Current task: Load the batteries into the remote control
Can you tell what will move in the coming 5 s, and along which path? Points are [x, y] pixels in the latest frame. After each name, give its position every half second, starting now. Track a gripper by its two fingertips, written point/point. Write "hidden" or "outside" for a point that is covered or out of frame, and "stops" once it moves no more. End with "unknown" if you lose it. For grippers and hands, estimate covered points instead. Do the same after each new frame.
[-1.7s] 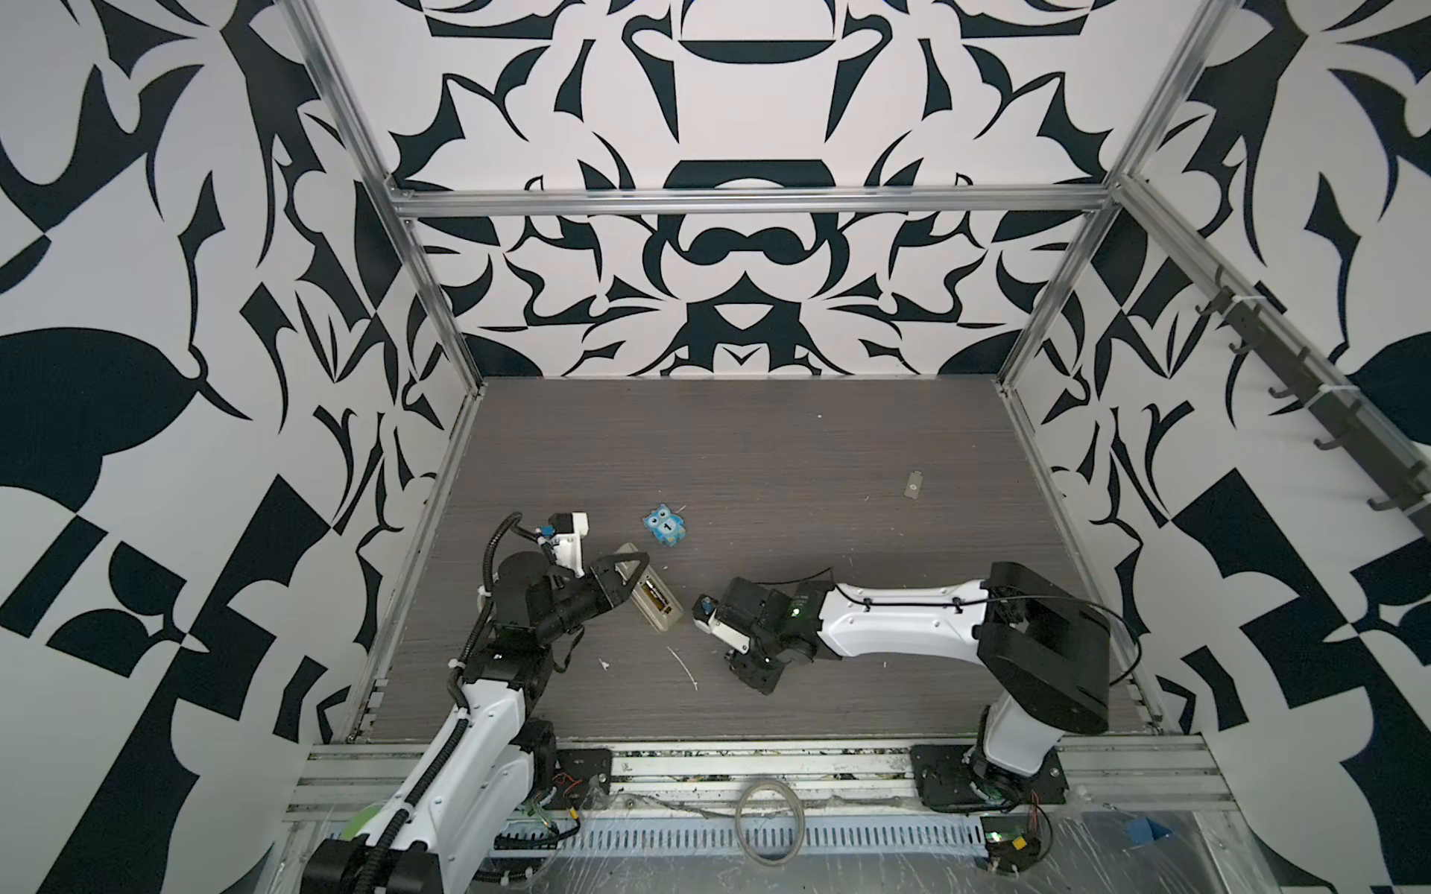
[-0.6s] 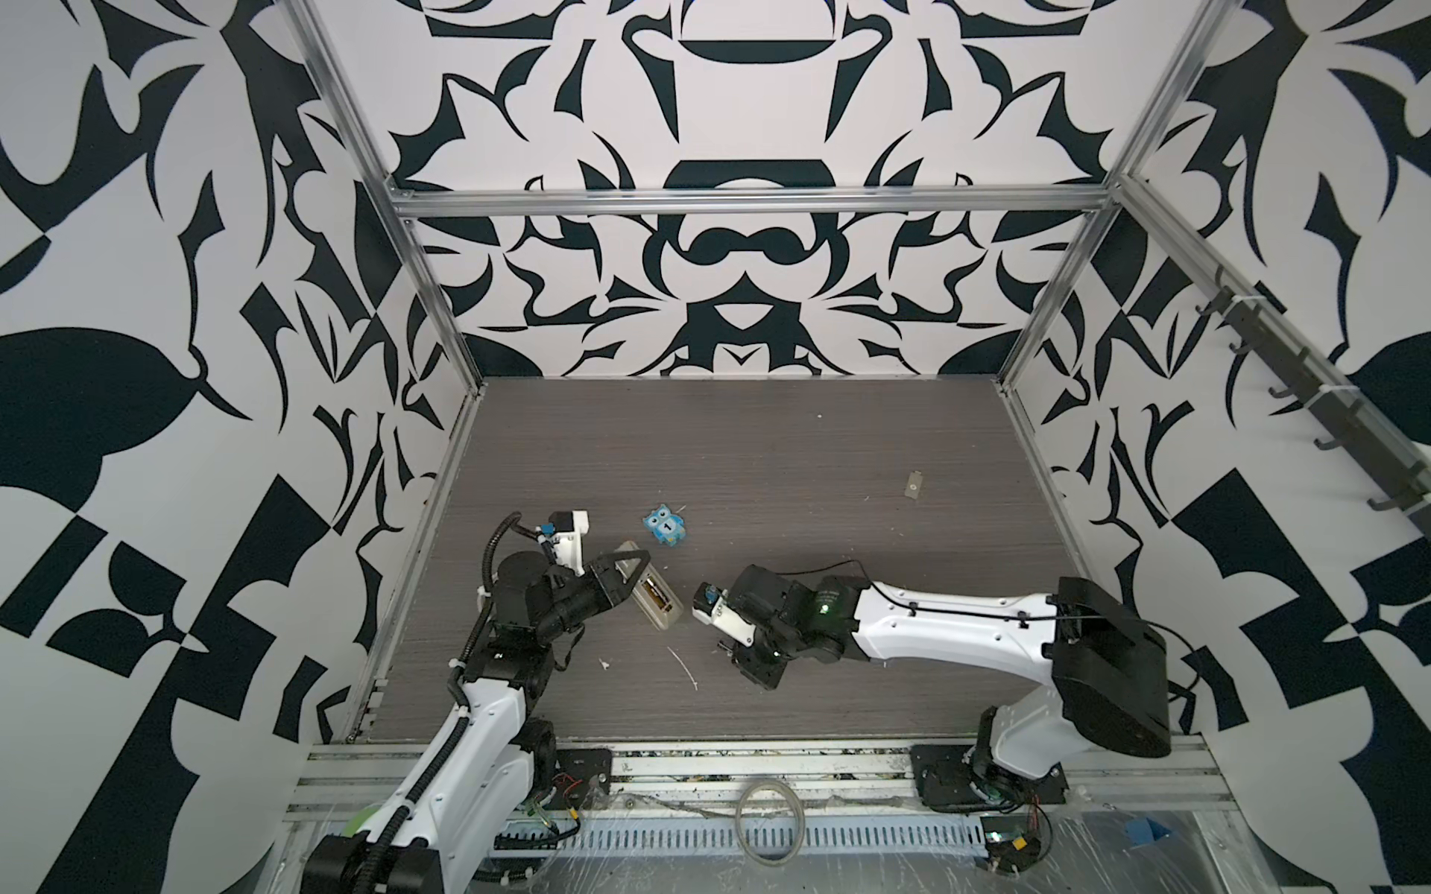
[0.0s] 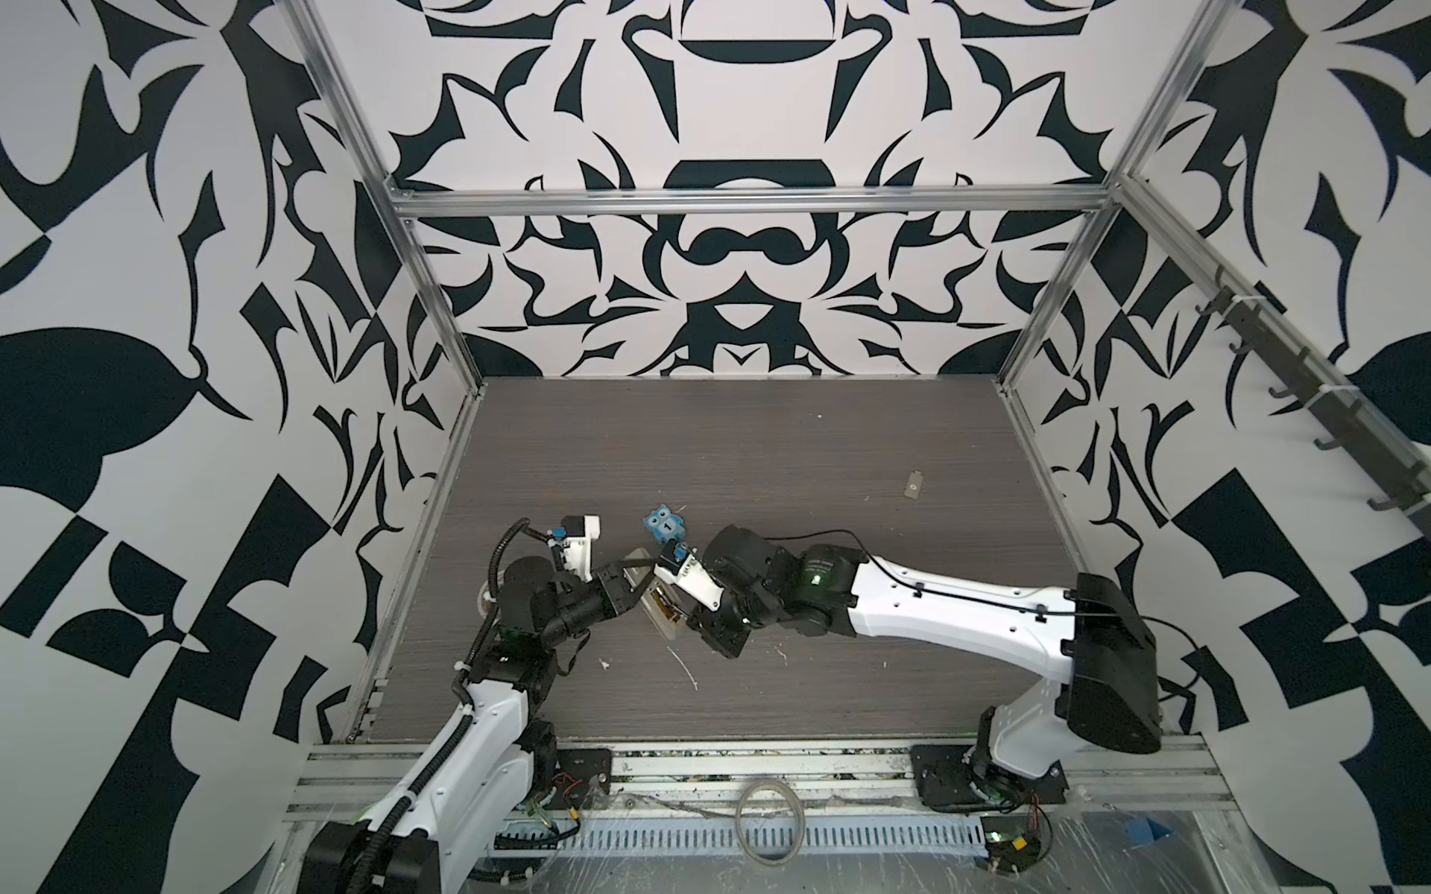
beige remote control: [653, 592] [654, 594] [655, 595] [655, 595] [655, 595] [655, 595] [657, 595] [659, 596] [679, 612] [695, 635] [704, 639]
robot's left gripper: [652, 566]/[658, 563] [653, 564]/[659, 561] [653, 566]/[659, 564] [652, 565]/[658, 563] [651, 565]/[657, 563] [652, 566]/[658, 563] [653, 565]/[658, 563] [655, 568]/[661, 565] [678, 582]/[683, 580] [701, 605]/[705, 604] [713, 612]/[717, 613]
robot's right gripper: [689, 624]/[693, 619] [679, 617]/[683, 612] [674, 614]/[678, 609] [673, 614]/[677, 609] [669, 613]/[673, 608] [667, 617]/[675, 608] [663, 624]/[677, 605] [667, 615]/[684, 590] [697, 633]/[703, 598] [712, 664]/[710, 630] [718, 682]/[714, 651]

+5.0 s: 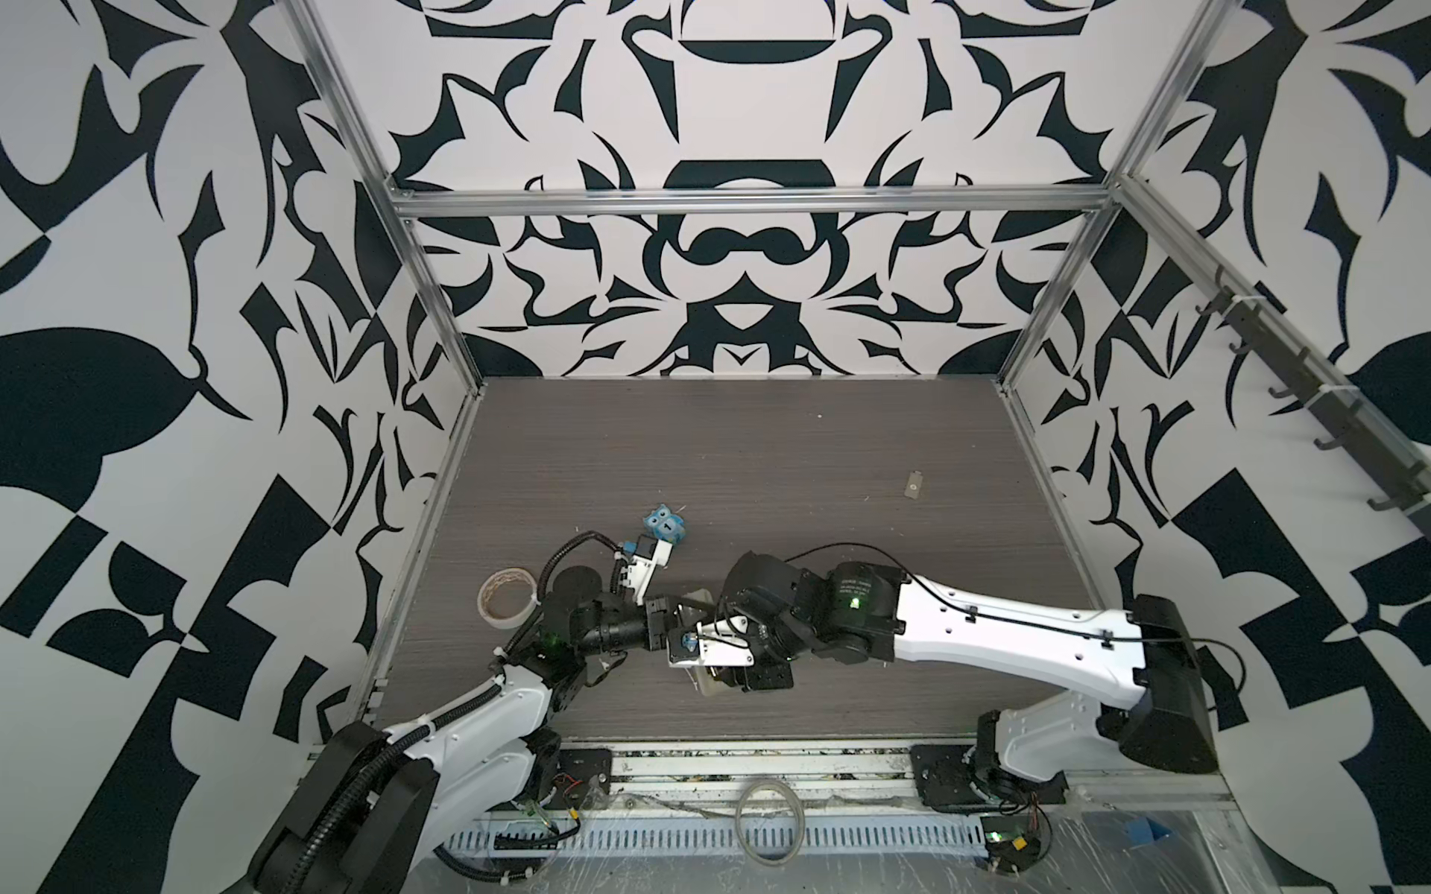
robot's right gripper: [718, 680]/[714, 649] [719, 689]/[715, 663] [715, 685]/[713, 663] [715, 681]/[712, 661] [715, 672]/[713, 656] [715, 667]/[714, 651] [715, 661]/[714, 648] [714, 653]/[713, 643] [708, 633]/[708, 628] [706, 633]/[706, 627] [734, 585]/[742, 562]

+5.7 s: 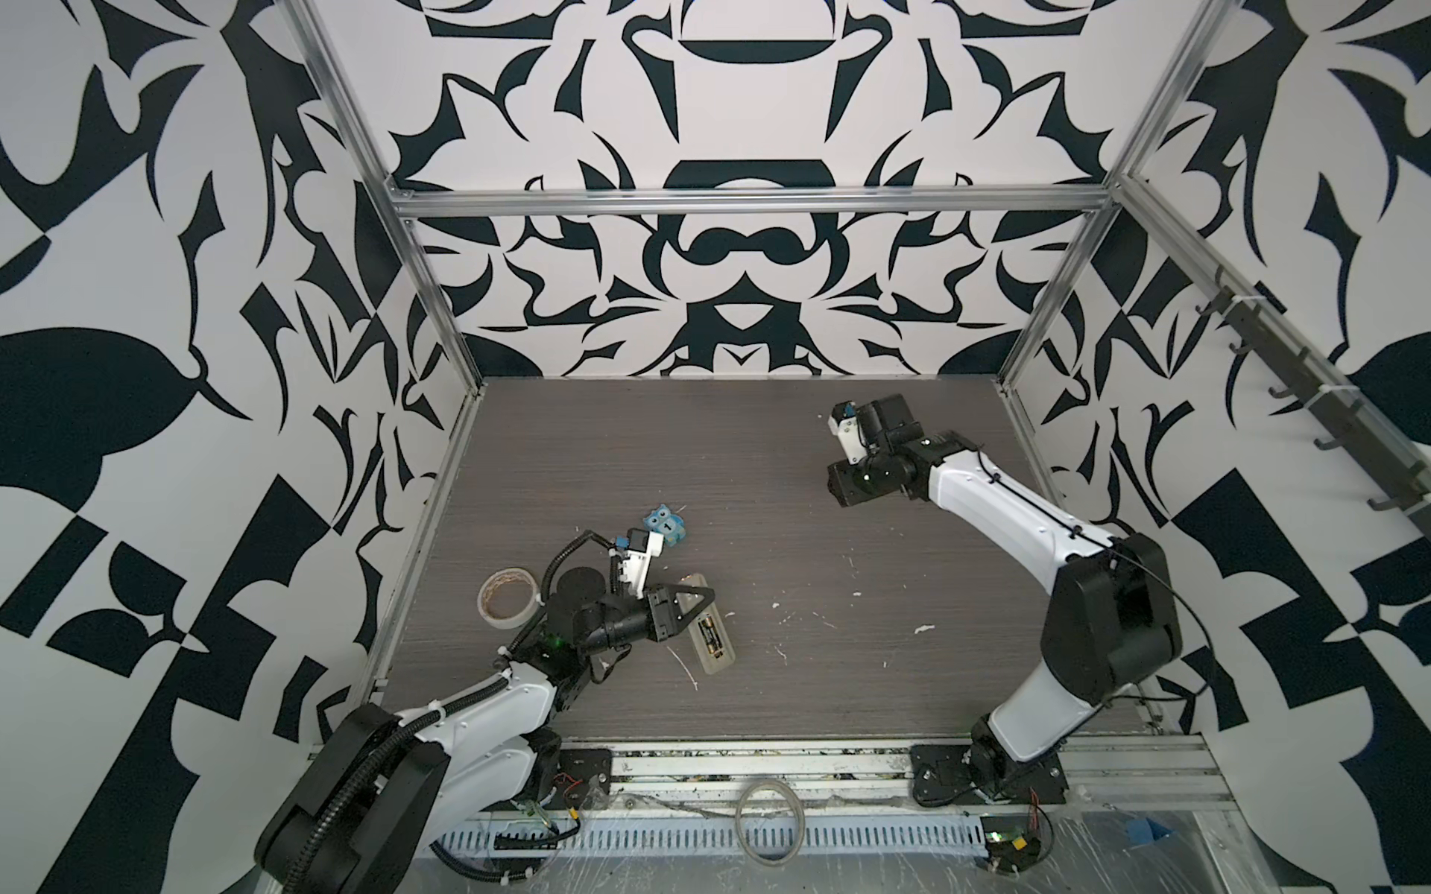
beige battery cover: hidden [912, 485] [912, 485] [912, 485] [912, 489] [900, 503] [872, 523] [859, 532] hidden hidden hidden
robot's right gripper: [829, 488]/[856, 479] [864, 467]/[895, 463] [883, 471]/[914, 473] [885, 480]/[916, 481] [890, 487]/[919, 488] [886, 501]/[911, 503] [842, 530]/[866, 525] stops

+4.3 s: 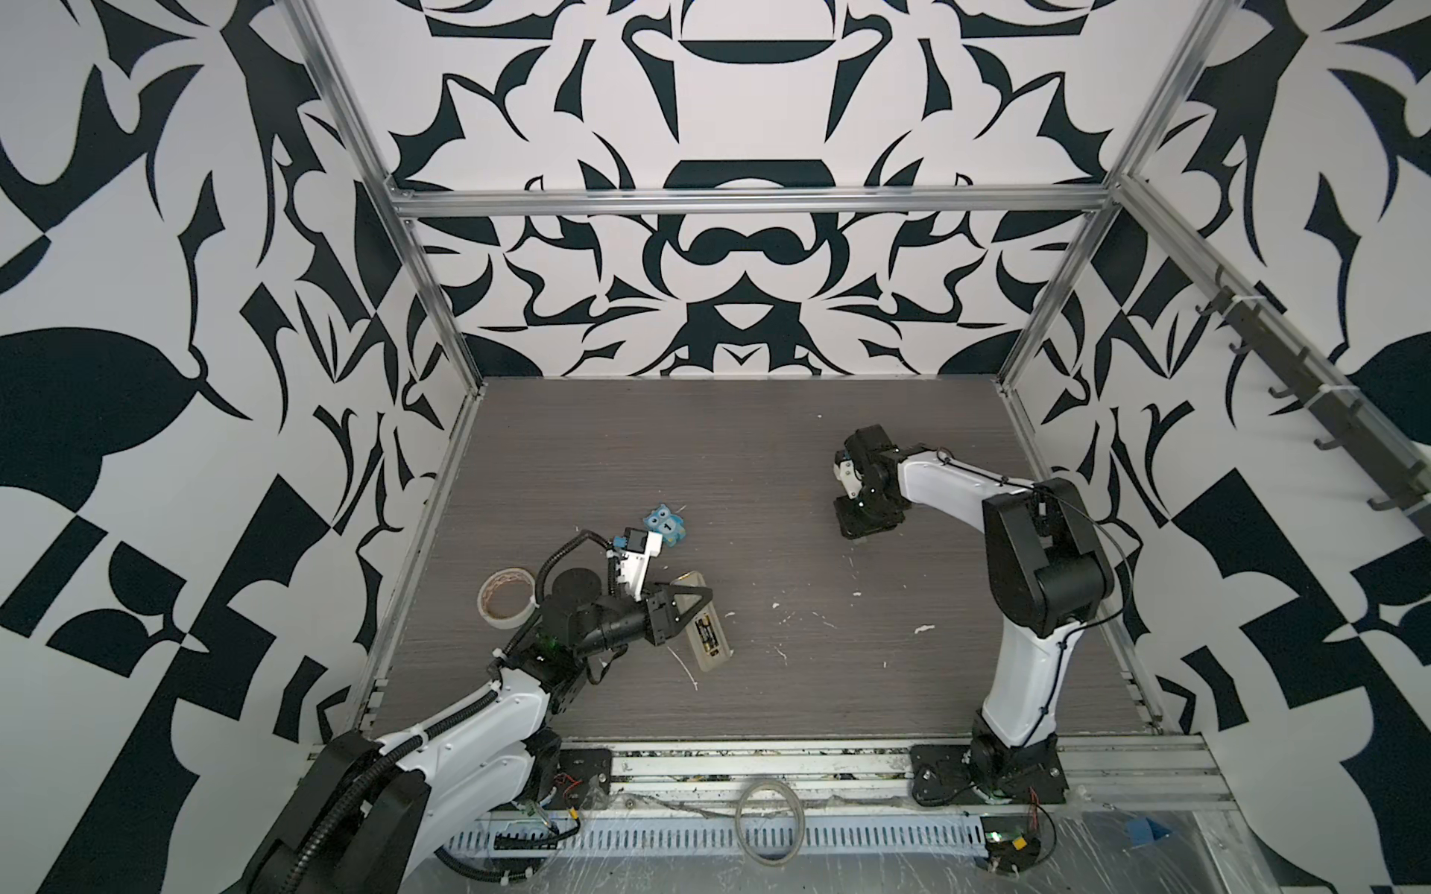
robot's right gripper: [843, 533]/[863, 527] [847, 531]/[868, 525] [849, 531]/[863, 527] [848, 530]/[861, 526] [850, 527]/[858, 525] [846, 531]/[848, 531] [793, 583]/[795, 582] [781, 604]/[785, 602] [780, 599]/[800, 586] [761, 603]/[789, 585] [754, 593]/[784, 576]

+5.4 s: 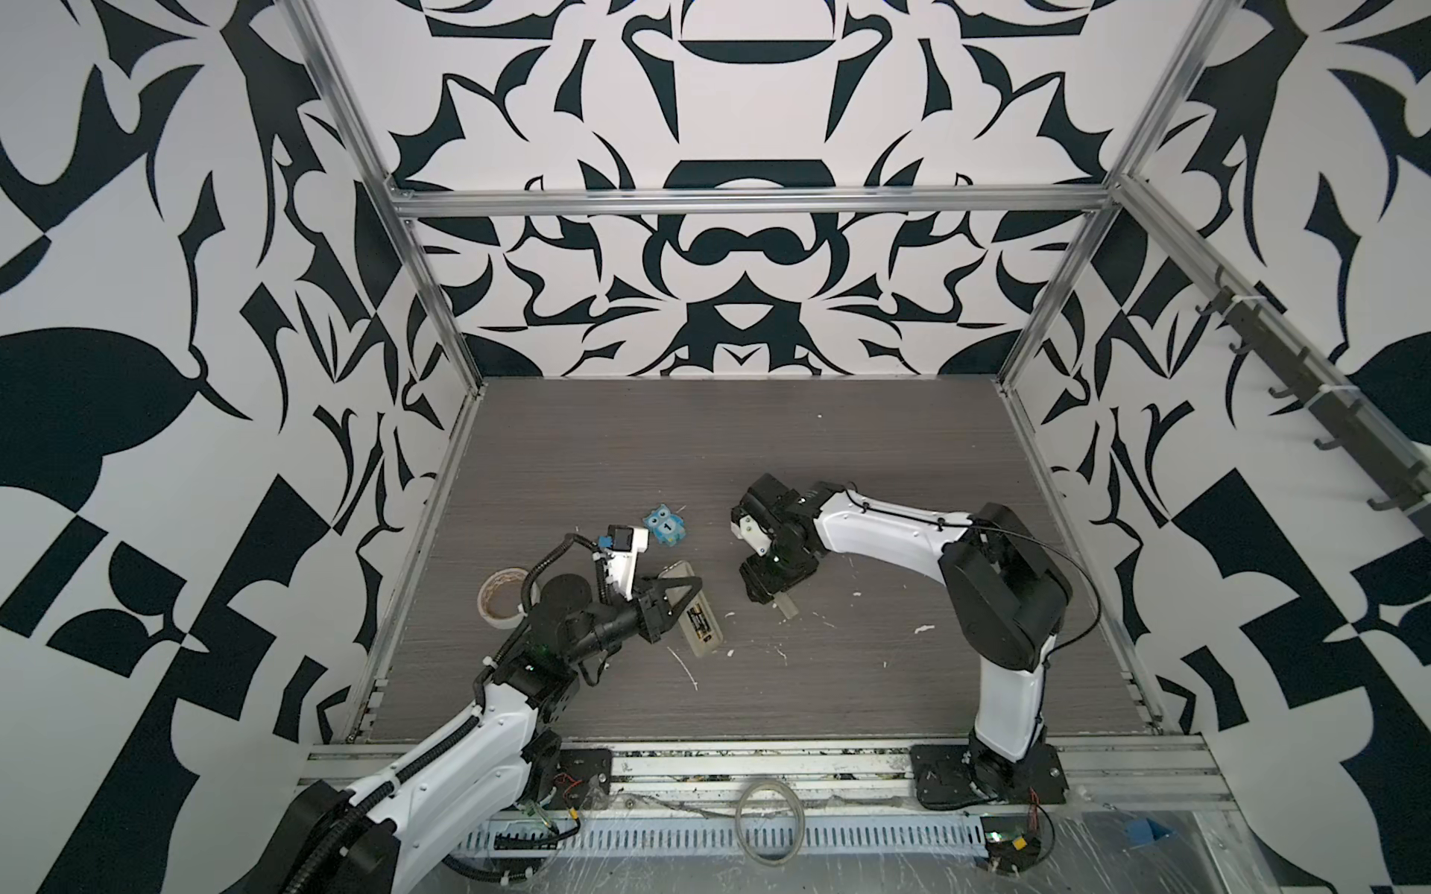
beige battery cover: [783, 603] [776, 615] [775, 626] hidden hidden hidden hidden [760, 633] hidden hidden hidden
robot's right gripper: [751, 598]/[778, 581] [732, 620]/[758, 603] [734, 643]/[760, 627] [752, 637]/[782, 621] [769, 645]/[800, 632] [769, 645]/[800, 634] [751, 633]/[780, 622] [739, 624]/[766, 611] [743, 630]/[772, 615] [747, 638]/[776, 621] [750, 641]/[776, 627]

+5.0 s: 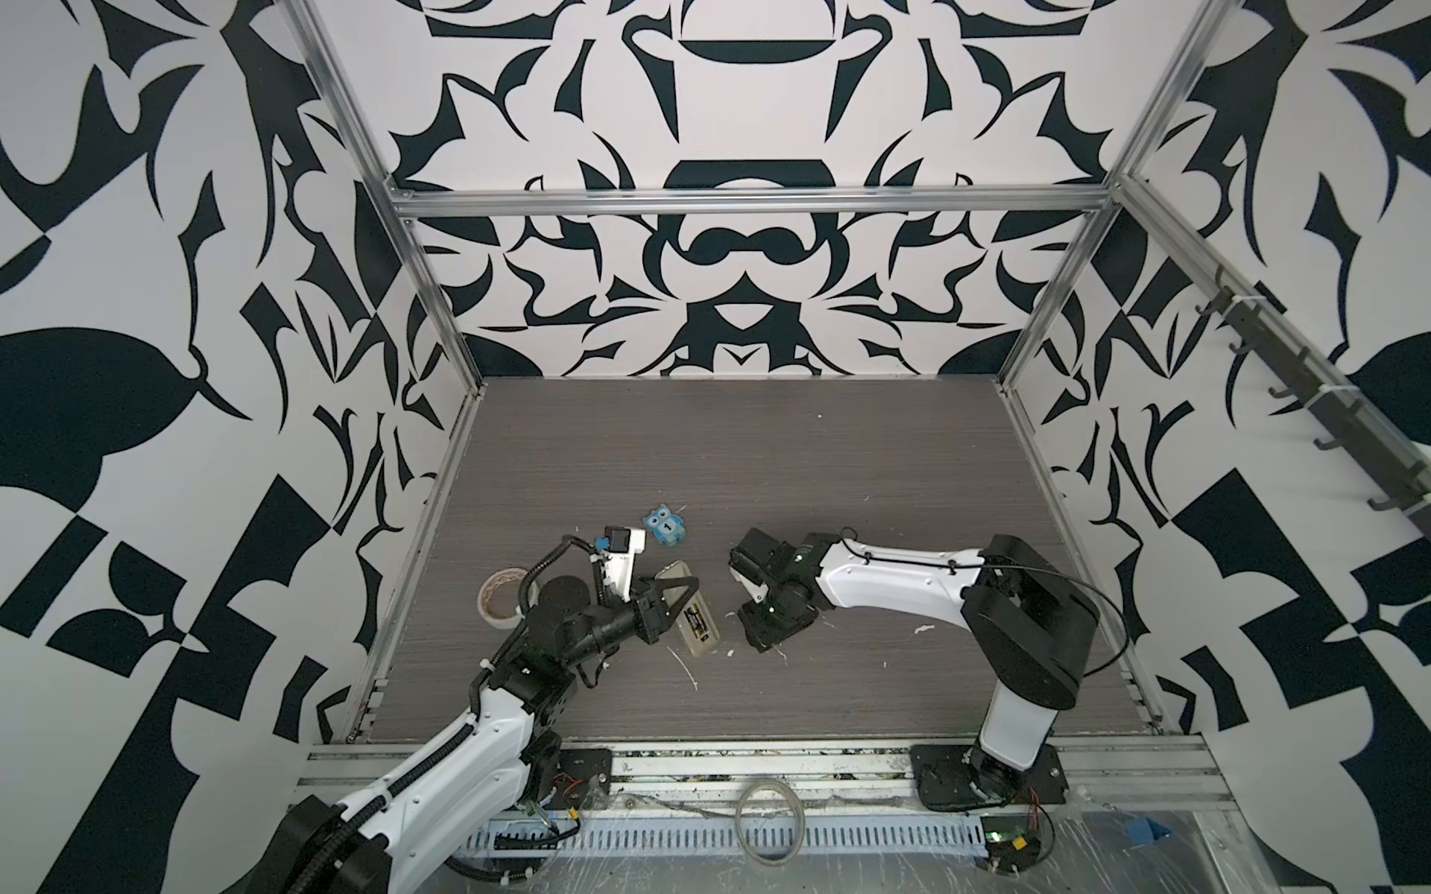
beige remote control: [691, 608] [691, 608] [691, 608] [686, 608] [675, 591] stops
small battery: [698, 619] [698, 619] [698, 619] [695, 619] [686, 600] [680, 590] [677, 586] hidden hidden hidden hidden
beige battery cover: hidden hidden hidden hidden [749, 599] [731, 598] [709, 593] [690, 586] stops
robot's left gripper: [690, 579]/[698, 582] [690, 580]/[698, 583] [690, 581]/[698, 584] [686, 579]/[693, 582] [669, 564]/[677, 564] stops
robot's right gripper: [750, 641]/[776, 627] [755, 643]/[772, 633] [760, 641]/[772, 634] [764, 644]/[775, 637] [758, 625]/[769, 616] [743, 609]/[752, 598] [718, 615]/[726, 603] [700, 610]/[708, 597] stops

